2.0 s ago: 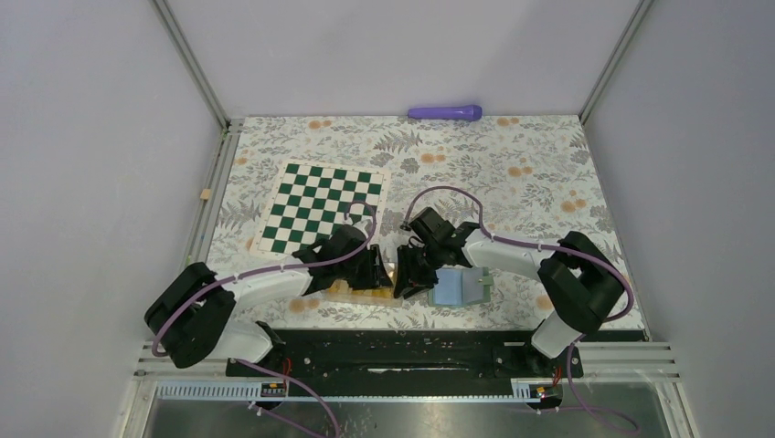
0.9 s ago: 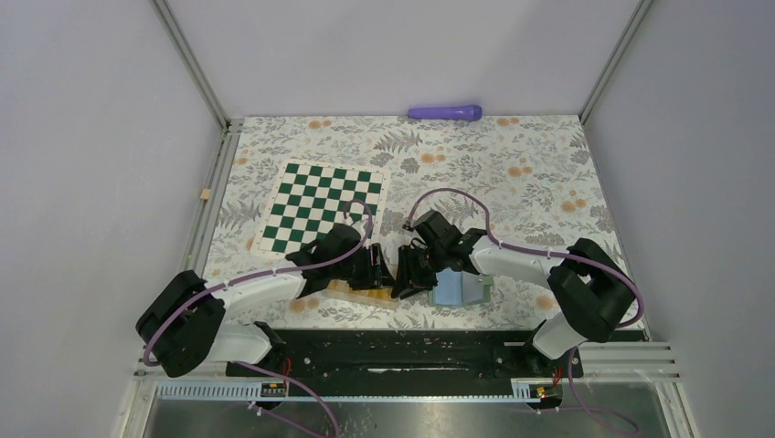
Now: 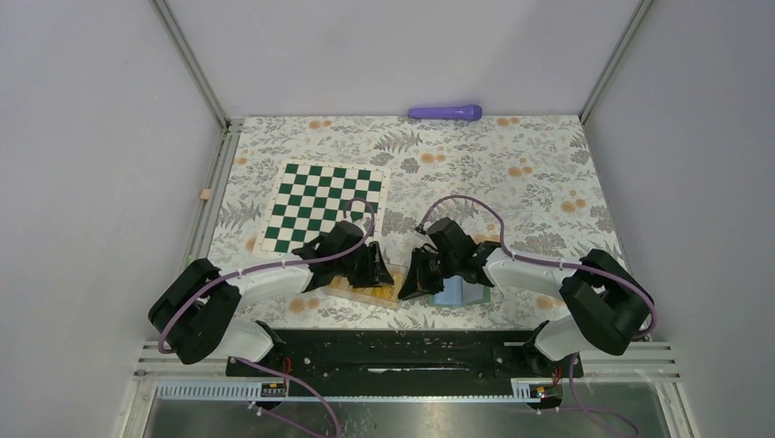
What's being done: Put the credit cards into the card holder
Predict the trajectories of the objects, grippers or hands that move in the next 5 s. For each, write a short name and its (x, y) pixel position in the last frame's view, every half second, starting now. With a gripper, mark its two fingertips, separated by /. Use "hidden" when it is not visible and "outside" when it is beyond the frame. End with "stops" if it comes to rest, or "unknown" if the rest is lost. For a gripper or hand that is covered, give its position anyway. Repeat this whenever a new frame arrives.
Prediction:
orange credit card: (390, 286) (390, 286) (387, 286) (380, 289) (379, 289) (379, 288) (379, 287) (378, 271) (387, 267) (398, 264) (414, 256)
robot's left gripper: (384, 284)/(394, 282) (384, 284)/(387, 283) (388, 282)/(390, 282) (391, 292)/(395, 291) (393, 290)/(395, 290) (389, 291)/(391, 291) (383, 290)/(383, 290) (375, 273)/(375, 273) (389, 268)/(390, 268) (393, 268)/(393, 268) (387, 276)/(398, 275)
robot's right gripper: (399, 296)/(399, 296) (400, 296)/(400, 296) (399, 296)/(399, 296) (394, 289)/(394, 289) (390, 285)/(390, 285) (394, 282)/(394, 282) (395, 280)/(398, 280) (401, 267)/(416, 268) (400, 279)/(406, 279) (398, 275)/(400, 275) (410, 266)/(410, 266)

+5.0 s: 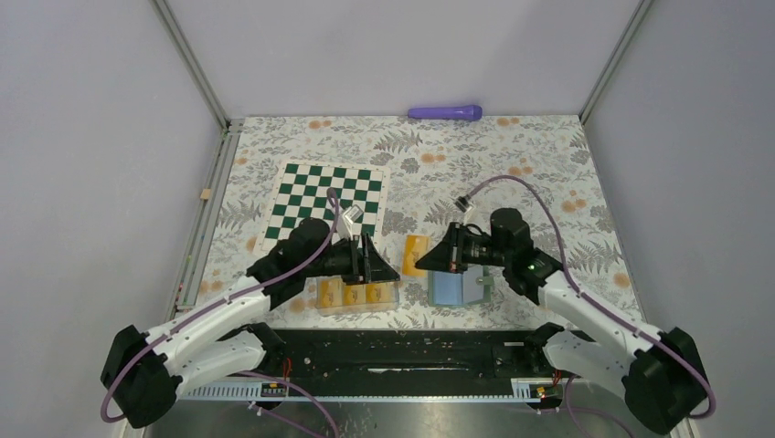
orange credit card: (415, 255) (447, 268) (472, 278) (465, 276) (458, 276) (454, 278) (452, 279) (453, 281) stops
robot's left gripper: (387, 277)/(399, 275) (408, 276)/(423, 274) (419, 282)/(431, 281) (423, 289)/(424, 289) (422, 291)/(422, 291) (420, 290)/(420, 290) (411, 285)/(412, 285) (414, 287)/(415, 288) stops
robot's right gripper: (416, 264)/(416, 264) (461, 276)/(461, 276) (470, 283)/(470, 283) (464, 283)/(464, 283) (456, 282)/(456, 282) (451, 285)/(451, 285) (452, 286)/(452, 286) (452, 288)/(452, 288) (449, 292)/(449, 292) (448, 291)/(448, 291) (448, 293)/(453, 297)

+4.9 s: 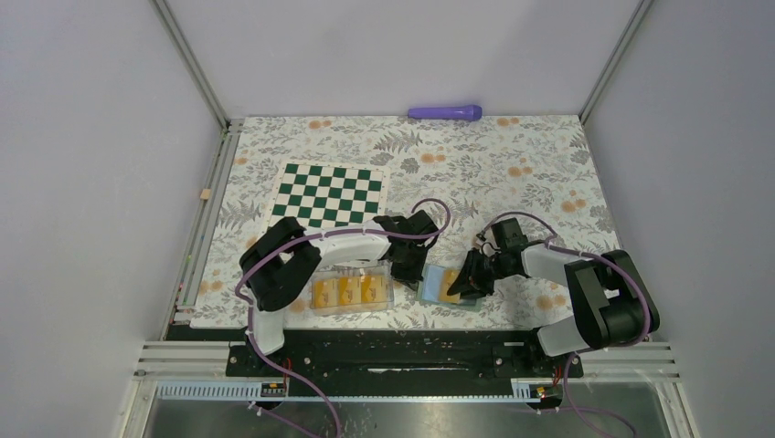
robot's left gripper: (416, 288)/(416, 288) (421, 289)/(421, 289) (424, 289)/(424, 289) (423, 289)/(423, 290) (424, 290)/(425, 290) (426, 290)/(426, 291) (426, 290)/(426, 291) (425, 290)/(428, 290) (419, 284)/(432, 286) (436, 283)/(446, 282) (437, 287)/(446, 286)
robot's right gripper: (448, 293)/(451, 295) (449, 286)/(462, 293) (444, 292)/(459, 297) (439, 295)/(457, 299) (442, 292)/(465, 295) (447, 289)/(472, 290) (446, 288)/(459, 287) (442, 283)/(450, 283) (460, 287)/(462, 287) (464, 293)/(464, 293) (463, 294)/(463, 294)

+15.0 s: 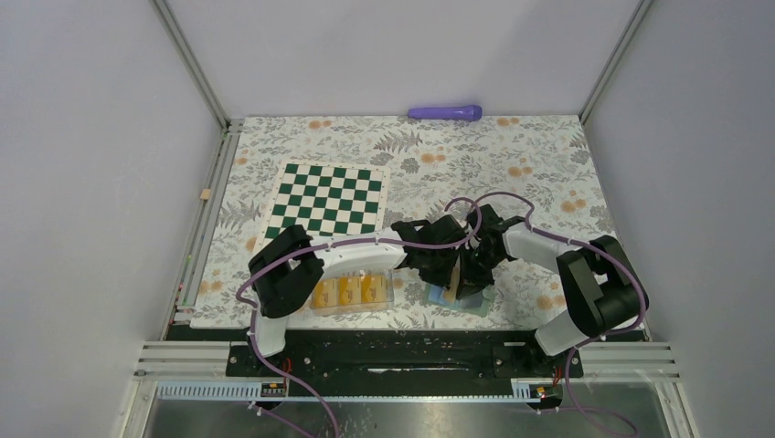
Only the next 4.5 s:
blue-green card holder: (457, 290) (429, 281) stops
robot's left gripper: (448, 287)/(448, 287) (426, 276)/(427, 276) (427, 280)/(437, 283) (434, 280)/(448, 284) (413, 273)/(430, 276) (375, 262)/(391, 261) (356, 284)/(371, 282) (368, 289)/(374, 288) (366, 291)/(377, 289) (368, 290)/(381, 289)
robot's right gripper: (457, 297)/(457, 297) (454, 285)/(455, 286) (452, 291)/(452, 291) (453, 289)/(454, 289) (451, 287)/(454, 287) (418, 274)/(422, 274) (398, 281)/(410, 281) (393, 286)/(400, 286) (392, 288)/(397, 288) (392, 289)/(395, 289)

